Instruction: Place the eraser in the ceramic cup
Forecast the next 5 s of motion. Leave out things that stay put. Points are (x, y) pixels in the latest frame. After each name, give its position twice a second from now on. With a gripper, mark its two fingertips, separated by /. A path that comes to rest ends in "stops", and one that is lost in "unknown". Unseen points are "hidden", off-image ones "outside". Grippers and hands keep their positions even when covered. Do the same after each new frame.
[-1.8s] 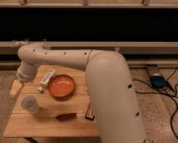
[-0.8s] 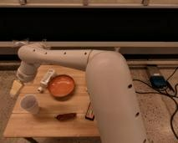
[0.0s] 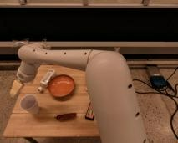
robot's right gripper: (12, 97)/(28, 84) (12, 97)/(28, 84) (12, 97)/(28, 84) (17, 97)/(34, 84) (43, 96)/(59, 86) (62, 101)/(79, 92) (81, 112)/(99, 106) (88, 118)/(107, 115) (84, 108)/(103, 104) (84, 104)/(102, 100) (83, 107)/(101, 104)

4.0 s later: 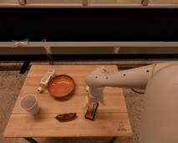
black rectangular eraser with orange label: (92, 110) (92, 110) (92, 110) (92, 110) (91, 110) (87, 107) (83, 103) (76, 96) (76, 99) stops
robot's right gripper: (84, 108)/(103, 104) (84, 104)/(102, 100) (83, 107)/(101, 104) (82, 109)/(99, 106) (86, 108)/(95, 107) (86, 104)/(87, 104) (82, 100)/(83, 99) (76, 93)/(77, 92) (60, 84)/(61, 83) (53, 86)/(58, 82) (55, 102)/(67, 87)

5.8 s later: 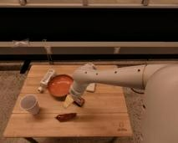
black rectangular eraser with orange label: (76, 99) (76, 99) (76, 99) (76, 99) (76, 98) (76, 96) (66, 88) (47, 82) (29, 80) (17, 85) (17, 91)
robot's right gripper: (64, 107)/(76, 94) (67, 106)/(78, 94) (70, 102)/(81, 91) (67, 100)/(78, 89) (68, 99)/(75, 91) (71, 94)/(73, 92) (60, 86)/(61, 86) (42, 81)/(42, 80) (21, 78)/(22, 77) (9, 84)/(9, 83) (7, 90)/(8, 89)

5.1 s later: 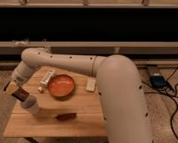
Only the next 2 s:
black rectangular eraser with orange label: (16, 92) (19, 94) (21, 95) (30, 105) (30, 105)
robot's right gripper: (7, 92)/(9, 89) (8, 101)/(15, 88) (9, 103)/(18, 86) (15, 97)/(24, 79) (18, 94)/(27, 76)

